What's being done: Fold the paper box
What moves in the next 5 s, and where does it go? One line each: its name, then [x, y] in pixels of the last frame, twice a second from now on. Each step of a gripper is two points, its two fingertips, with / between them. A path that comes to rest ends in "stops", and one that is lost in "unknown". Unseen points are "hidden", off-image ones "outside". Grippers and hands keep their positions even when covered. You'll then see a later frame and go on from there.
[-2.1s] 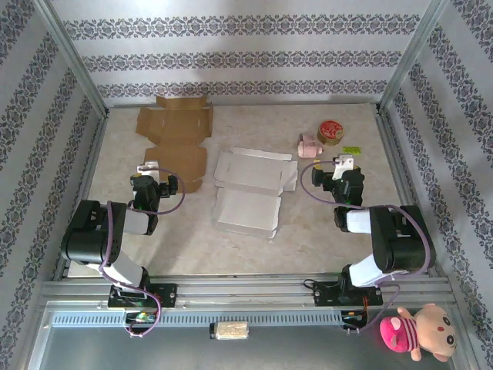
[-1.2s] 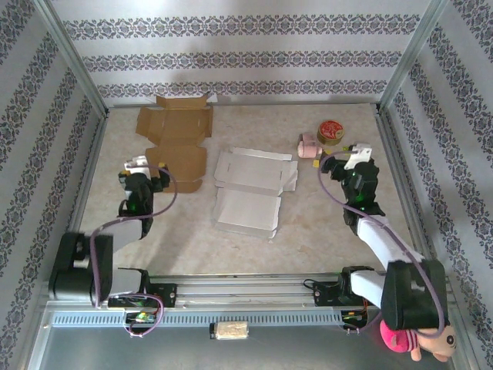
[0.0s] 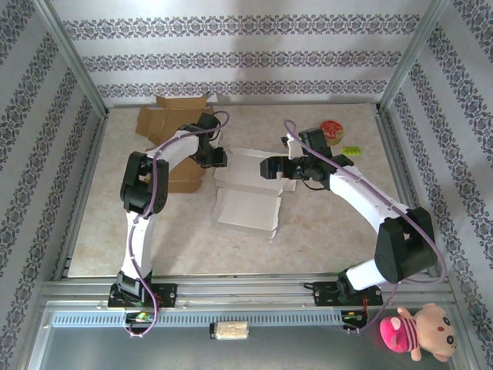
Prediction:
white and blue paper box: [251, 190] [255, 191] [256, 189] [257, 188] [255, 188] [252, 187] [250, 185] [253, 178] [256, 174] [250, 183] [249, 184]
robot's left gripper: [216, 167]/[223, 166] [223, 166]/[223, 166] [228, 155]/[228, 155] [231, 152]/[231, 152] [231, 152]/[231, 152] [228, 150]/[231, 152] [209, 139]/[215, 137] [214, 139]/[219, 134] [225, 145]/[229, 141] [227, 147]/[230, 143] [226, 152]/[230, 148]
robot's right gripper: [262, 170]/[283, 169] [272, 159]/[294, 156] [268, 140]/[280, 129] [279, 151]/[285, 148] [281, 160]/[286, 157] [277, 158]/[278, 156] [267, 152]/[267, 151] [261, 145]/[261, 143] [259, 146]/[259, 144] [257, 153]/[257, 151] [257, 157]/[258, 154]

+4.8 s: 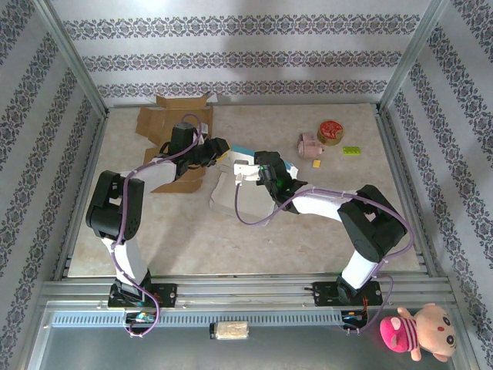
robot's left gripper: [227, 152]/[230, 148] [222, 152]/[228, 147] [214, 155]/[224, 150] [205, 174]/[215, 173] [215, 174]/[224, 173] [213, 170]/[223, 170] [214, 169]/[222, 170] [223, 164]/[229, 164] [220, 170]/[228, 170] [212, 168]/[222, 168] [215, 172]/[224, 172]

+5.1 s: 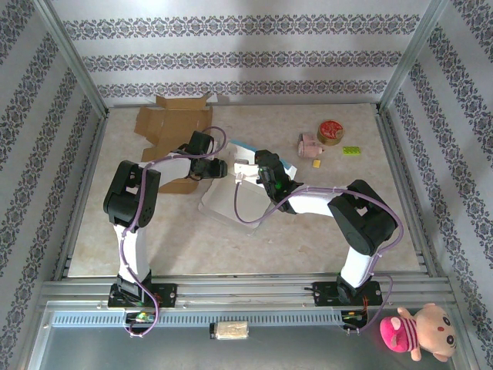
white and blue paper box: [243, 186] [246, 185] [248, 186] [258, 190] [262, 191] [263, 191] [263, 190] [266, 185] [268, 178] [266, 173] [267, 173]
robot's left gripper: [216, 172]/[224, 172] [220, 175]/[227, 175] [222, 177]/[226, 177] [228, 174]/[233, 175] [222, 148]/[230, 149] [216, 166]/[229, 168] [211, 179]/[224, 181] [212, 158]/[225, 161] [204, 147]/[214, 149] [218, 151]/[221, 156] [230, 154]/[232, 160]
robot's right gripper: [259, 155]/[259, 153] [259, 155]/[259, 153] [260, 155]/[260, 153] [260, 155]/[260, 153] [263, 159]/[268, 146] [275, 163]/[288, 152] [285, 167]/[292, 161] [289, 157]/[289, 157] [275, 143]/[275, 142] [271, 138]/[271, 137] [270, 138]/[270, 137]

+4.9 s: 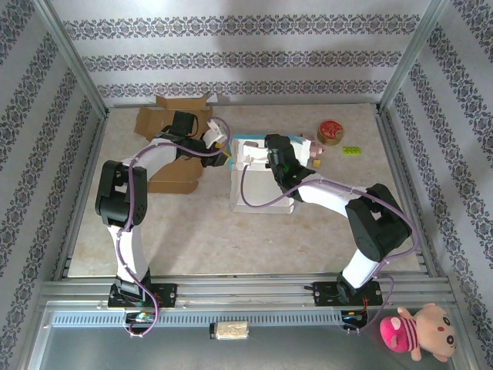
white and blue paper box: [267, 173] [267, 172] [263, 173] [262, 174] [260, 174] [259, 174] [258, 175] [258, 175] [258, 176] [256, 177] [251, 177]
robot's left gripper: [227, 152]/[230, 158] [232, 153]/[235, 160] [232, 152]/[235, 158] [233, 149]/[236, 156] [237, 147]/[240, 151] [238, 144]/[239, 145] [237, 144]/[239, 145] [226, 155]/[232, 159] [224, 146]/[229, 150] [230, 149]/[232, 151] [232, 150]/[232, 151]
robot's right gripper: [270, 138]/[270, 137] [270, 139]/[270, 138] [269, 144]/[269, 143] [268, 146]/[268, 145] stops

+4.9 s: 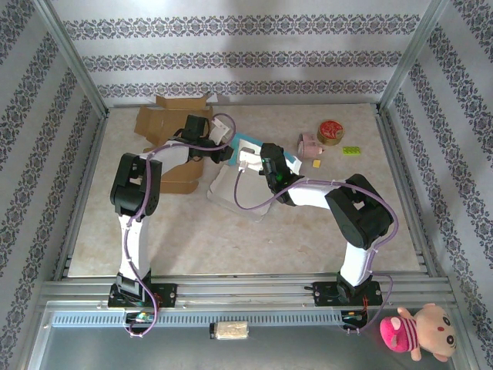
white and blue paper box: [252, 177] [248, 177] [245, 176] [244, 176] [242, 175] [241, 176] [239, 180] [236, 184] stops
robot's left gripper: [231, 151]/[233, 152] [232, 149]/[233, 149] [234, 147]/[234, 147] [235, 147]/[235, 147] [235, 146]/[235, 146] [226, 149]/[233, 153] [206, 138]/[217, 140] [204, 132]/[217, 131] [205, 130]/[219, 127] [212, 129]/[227, 126] [213, 138]/[227, 134]
robot's right gripper: [266, 148]/[266, 146] [266, 149]/[266, 147] [264, 150]/[265, 148] [262, 152]/[262, 150] [262, 152]/[263, 150] [260, 149]/[260, 147] [258, 151]/[257, 149] [251, 163]/[248, 154] [242, 162]/[252, 139] [264, 152]/[282, 156] [269, 158]/[282, 168]

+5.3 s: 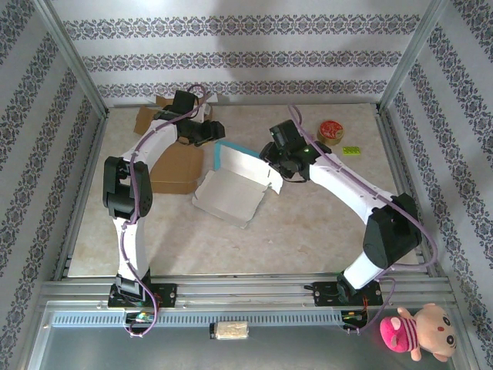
white and blue paper box: [236, 183] [241, 189] [246, 195] [250, 200] [250, 200] [250, 200] [251, 200] [251, 202] [251, 205] stops
robot's left gripper: [212, 140]/[223, 136] [214, 144]/[221, 142] [212, 156]/[222, 151] [207, 147]/[219, 143] [203, 161]/[217, 154] [213, 164]/[223, 159] [217, 172]/[226, 167] [219, 171]/[226, 168] [221, 174]/[228, 171] stops
robot's right gripper: [267, 156]/[278, 165] [264, 155]/[273, 164] [262, 153]/[278, 161] [268, 151]/[285, 154] [263, 162]/[280, 164] [264, 168]/[278, 171] [266, 169]/[276, 172] [269, 168]/[283, 172] [273, 204]/[288, 206] [269, 200]/[285, 201] [262, 194]/[275, 196]

